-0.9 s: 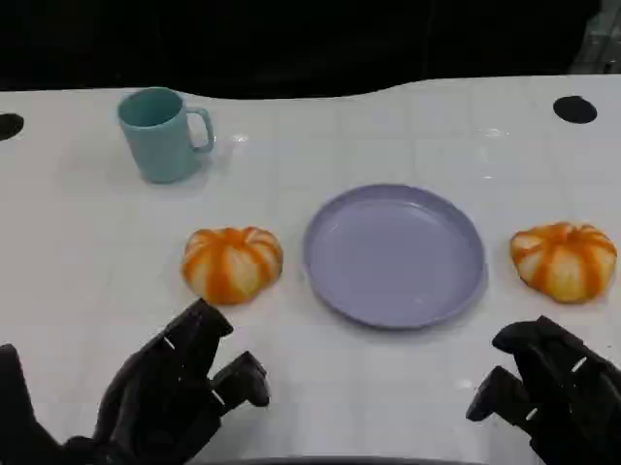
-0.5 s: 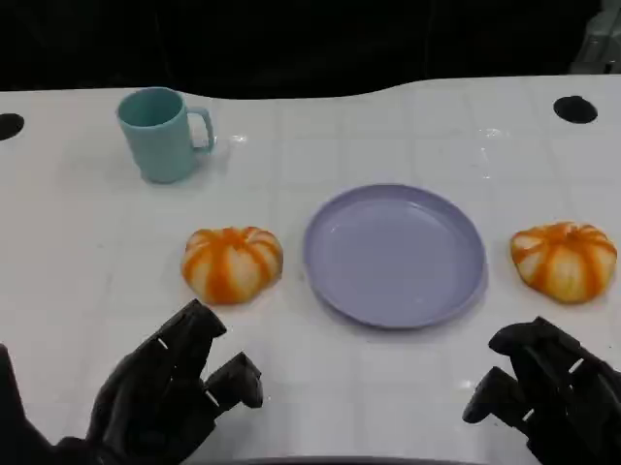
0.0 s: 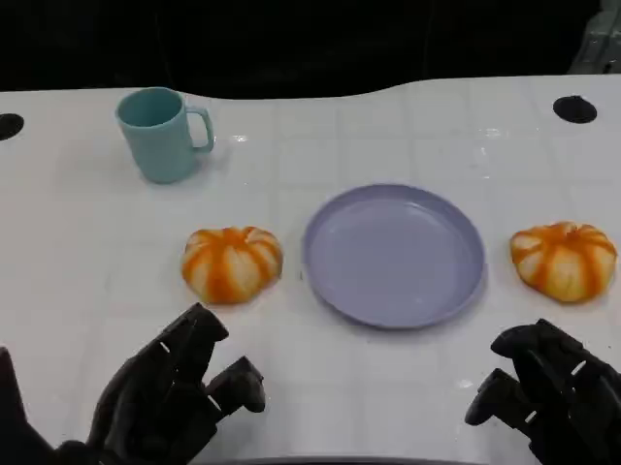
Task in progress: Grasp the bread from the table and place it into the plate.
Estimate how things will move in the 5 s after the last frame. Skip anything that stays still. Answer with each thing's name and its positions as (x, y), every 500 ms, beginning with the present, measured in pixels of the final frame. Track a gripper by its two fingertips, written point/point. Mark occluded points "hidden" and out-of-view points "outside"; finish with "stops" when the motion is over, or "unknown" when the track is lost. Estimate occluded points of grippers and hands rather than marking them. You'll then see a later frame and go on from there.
orange striped bread roll: (232, 264) (232, 264) (232, 264) (232, 264) (232, 264) (232, 264) (232, 264) (233, 262) (235, 263) (234, 264) (261, 223)
left gripper: (258, 407)/(224, 335) (256, 371)/(249, 283) (255, 336)/(273, 231) (252, 318)/(279, 213) (248, 312)/(272, 216) (243, 306)/(264, 220) (241, 297)/(261, 219) (234, 291)/(261, 229) (231, 289)/(262, 238) (227, 290)/(255, 243) (250, 254)/(278, 204)
right gripper: (470, 420)/(495, 348) (467, 419)/(492, 346) (464, 418)/(490, 345) (462, 419)/(489, 345) (462, 422)/(488, 347) (461, 425)/(487, 349) (464, 429)/(489, 354) (465, 429)/(492, 353) (466, 435)/(493, 359) stops

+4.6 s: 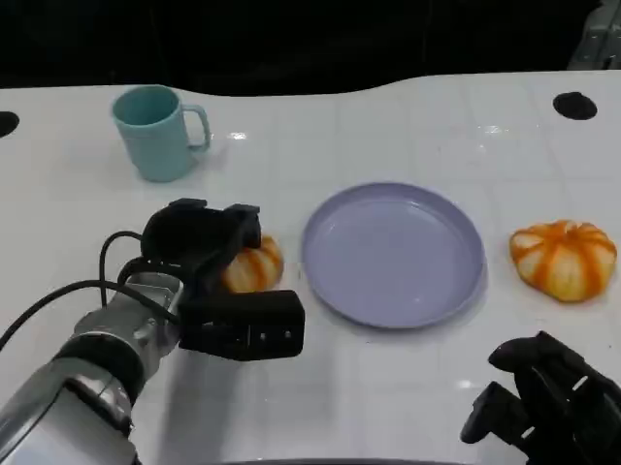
orange striped bread roll: (234, 264) (268, 213) (303, 162) (388, 185) (383, 237) (381, 263) (376, 274) stops
left gripper: (226, 291)/(253, 244) (256, 245)/(284, 194) (286, 199)/(314, 143) (364, 217)/(404, 171) (359, 264)/(401, 227) (369, 283)/(426, 213) (381, 251)/(432, 179) (374, 219)/(407, 149) (336, 226)/(331, 166) (290, 292)/(252, 227) (267, 363)/(220, 297)

